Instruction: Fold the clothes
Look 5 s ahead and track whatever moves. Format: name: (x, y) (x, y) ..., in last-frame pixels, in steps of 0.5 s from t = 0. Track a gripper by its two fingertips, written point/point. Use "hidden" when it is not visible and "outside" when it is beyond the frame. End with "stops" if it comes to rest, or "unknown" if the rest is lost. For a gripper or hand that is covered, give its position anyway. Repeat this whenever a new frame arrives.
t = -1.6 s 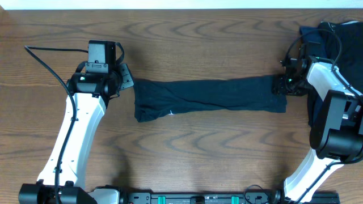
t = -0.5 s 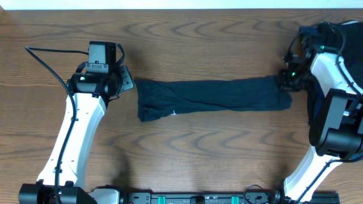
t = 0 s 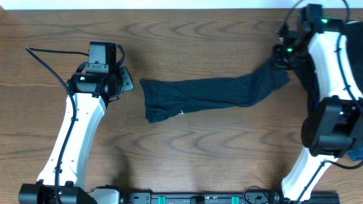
dark teal garment: (212, 93) (200, 96) (190, 98) (189, 98) (189, 98) (189, 98) (193, 98) (202, 97) (229, 88) (232, 85) (227, 88)
robot's right gripper: (271, 66)/(271, 66) (223, 66)/(223, 66) (198, 86)/(198, 86) (197, 87)/(198, 87) (182, 85)/(194, 83) (219, 88)/(234, 84) (226, 89)/(240, 87) (239, 91)/(239, 91) (277, 78)/(277, 78) (248, 63)/(248, 63) (213, 79)/(213, 79)

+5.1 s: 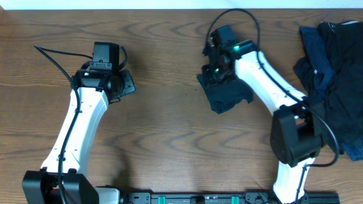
dark teal garment: (226, 90) (224, 89) (223, 88) (224, 88) (224, 88) (224, 88) (224, 88) (222, 86) (220, 85) stops
robot's left gripper: (115, 89)/(126, 85) (121, 81)/(131, 77) (175, 60)/(175, 60) (201, 66)/(202, 66) (199, 73)/(199, 73) (207, 67)/(208, 67) (204, 80)/(204, 80) (202, 67)/(202, 67) (203, 83)/(204, 83) (210, 98)/(211, 98) (208, 76)/(209, 76)
robot's right gripper: (206, 82)/(206, 82) (196, 89)/(213, 84) (234, 86)/(234, 86) (239, 89)/(239, 89) (236, 96)/(236, 96) (236, 96)/(236, 96) (235, 96)/(235, 96) (236, 69)/(237, 69) (233, 61)/(233, 60) (226, 67)/(227, 67) (228, 63)/(239, 62)

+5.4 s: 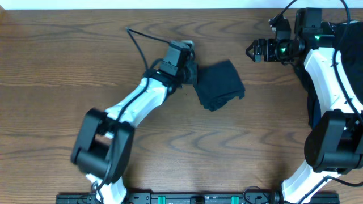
dark teal garment: (220, 84) (220, 84) (212, 82) (202, 79) (192, 76) (152, 75) (112, 74) (80, 74) (80, 73) (80, 72) (81, 70)
robot's left gripper: (193, 69)/(195, 69) (192, 79)/(192, 79) (197, 62)/(197, 62) (207, 80)/(208, 80) (174, 71)/(175, 71) (112, 68)/(112, 67) (63, 83)/(64, 82) (72, 76)/(72, 75) (62, 70)/(62, 70) (69, 94)/(69, 94) (81, 93)/(82, 93)

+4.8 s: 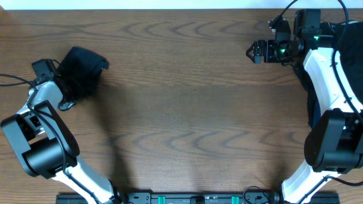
robot's left gripper: (77, 97)/(77, 97) (86, 89)/(87, 88) (73, 71)/(73, 70) (98, 64)/(105, 58) (103, 71)/(123, 57) stops
robot's right gripper: (247, 52)/(270, 53) (247, 52)/(270, 53) (247, 52)/(270, 53) (247, 52)/(270, 53) (247, 52)/(270, 53) (247, 52)/(270, 53) (252, 44)/(278, 41) (272, 53)/(314, 35) (260, 103)/(298, 88) (256, 115)/(291, 103) (254, 116)/(286, 107)

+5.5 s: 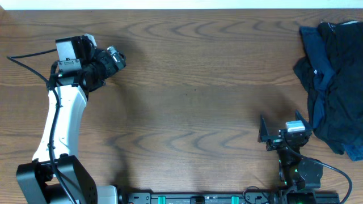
robot's left gripper: (103, 71)/(123, 57) (103, 71)/(123, 57) (103, 71)/(123, 57) (103, 71)/(124, 57) (82, 58)/(109, 47) (80, 101)/(113, 97) (98, 107)/(126, 105) (97, 110)/(125, 108) (97, 110)/(124, 109) (100, 114)/(126, 112) (100, 116)/(127, 114)

